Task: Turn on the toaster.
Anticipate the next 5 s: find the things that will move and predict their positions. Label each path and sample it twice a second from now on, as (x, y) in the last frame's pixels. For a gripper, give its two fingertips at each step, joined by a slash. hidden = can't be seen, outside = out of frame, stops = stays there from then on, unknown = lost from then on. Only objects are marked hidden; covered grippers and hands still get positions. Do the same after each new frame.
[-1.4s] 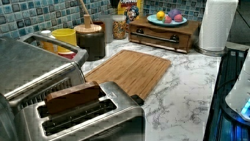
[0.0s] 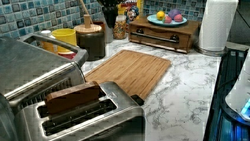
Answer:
black robot gripper: (111, 28)/(113, 27) (123, 46)/(127, 45) (127, 55)/(131, 55) (126, 65)/(130, 64) (134, 76)/(138, 75) (137, 86)/(142, 85) (141, 94)/(145, 94) (148, 100)/(152, 100) (150, 105)/(154, 104) (152, 111)/(156, 110) (154, 117)/(158, 116)

